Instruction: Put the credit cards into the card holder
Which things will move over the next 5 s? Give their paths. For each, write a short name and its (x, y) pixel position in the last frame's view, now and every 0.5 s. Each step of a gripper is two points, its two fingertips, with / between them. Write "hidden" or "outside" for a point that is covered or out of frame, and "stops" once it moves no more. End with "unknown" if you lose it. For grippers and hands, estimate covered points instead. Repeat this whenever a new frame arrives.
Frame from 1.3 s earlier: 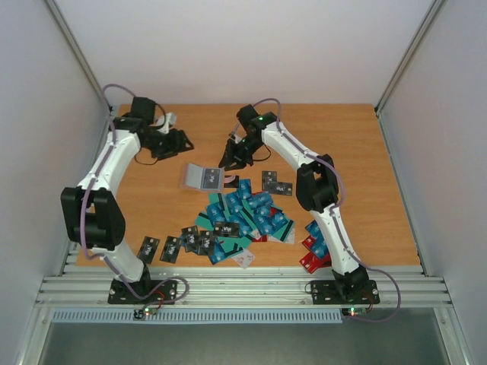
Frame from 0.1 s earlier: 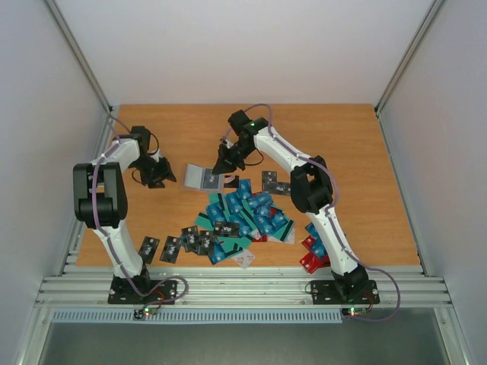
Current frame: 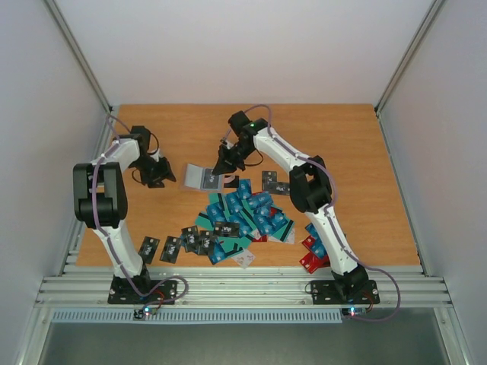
pink card holder: (203, 178) (204, 178) (204, 177) (205, 177) (213, 178) stops
robot's left gripper: (165, 185)/(176, 180) (174, 181)/(184, 176) (183, 180)/(190, 174) (187, 170)/(194, 164) (206, 169)/(213, 164) (213, 168)/(219, 164) (218, 172)/(219, 171) (217, 173)/(217, 173) (216, 172)/(216, 172) (219, 179)/(219, 179) (218, 181)/(218, 181)
robot's right gripper: (213, 174)/(214, 174) (211, 177)/(212, 177) (216, 184)/(216, 184) (216, 184)/(216, 184) (217, 184)/(217, 184) (222, 173)/(222, 173) (228, 171)/(229, 171) (219, 170)/(220, 170) (221, 177)/(222, 178) (220, 176)/(222, 176) (229, 166)/(230, 166)

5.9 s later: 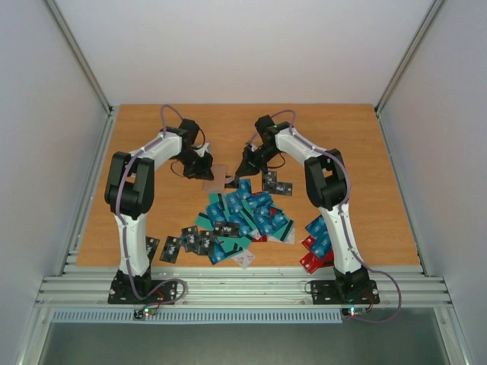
robot's right gripper: (237, 175)/(238, 175) (237, 179)/(238, 179) (231, 179)/(232, 179) (224, 178)/(226, 179) (221, 179)/(223, 180) (221, 180)/(222, 180) (220, 178)/(221, 179) (219, 178)/(221, 178) stops

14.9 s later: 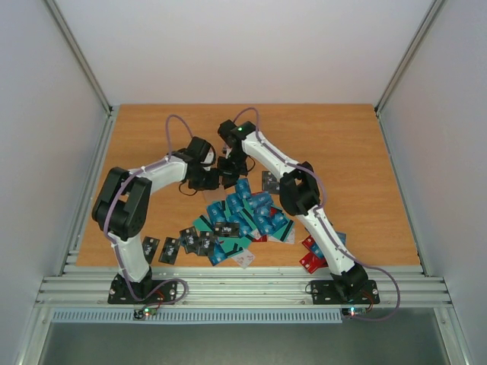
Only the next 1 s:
robot's left gripper: (215, 187)/(219, 187) (208, 196)/(215, 196) (202, 193)/(209, 193)
robot's right gripper: (223, 184)/(224, 184) (223, 168)/(224, 168) (236, 172)/(238, 172)

